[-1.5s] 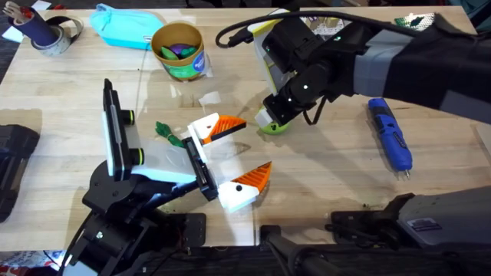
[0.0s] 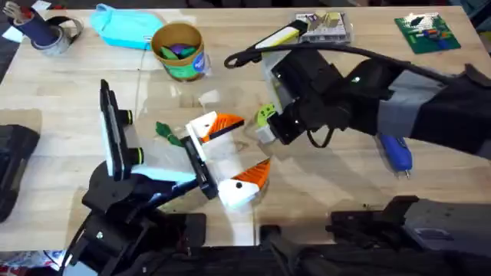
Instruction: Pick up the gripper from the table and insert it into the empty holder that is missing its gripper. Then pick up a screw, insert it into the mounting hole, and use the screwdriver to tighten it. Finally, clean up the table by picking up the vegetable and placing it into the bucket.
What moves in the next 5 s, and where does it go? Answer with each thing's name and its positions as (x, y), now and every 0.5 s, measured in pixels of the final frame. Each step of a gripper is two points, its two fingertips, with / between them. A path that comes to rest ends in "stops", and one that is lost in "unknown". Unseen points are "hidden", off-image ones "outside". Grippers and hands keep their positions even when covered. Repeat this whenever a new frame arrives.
small screw: hidden hidden hidden hidden hidden hidden (239, 105) (221, 111) (203, 116) (203, 118) hidden
right gripper: (260, 138)/(262, 131) (264, 135)/(265, 129) (267, 134)/(268, 129) (269, 132)/(270, 130) (271, 125)/(272, 123) (265, 101)/(267, 99) (238, 104)/(240, 102) (221, 111)/(222, 108) (203, 117)/(205, 115) (201, 119)/(203, 117) (197, 119)/(199, 117)

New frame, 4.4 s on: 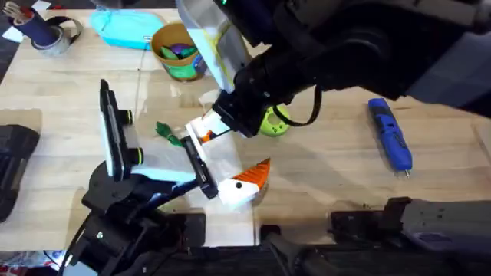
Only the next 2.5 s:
right gripper: (203, 119)/(204, 117) (197, 119)/(199, 117) (198, 121)/(200, 118) (197, 122)/(198, 120) (196, 124)/(197, 122) (195, 129)/(196, 127)

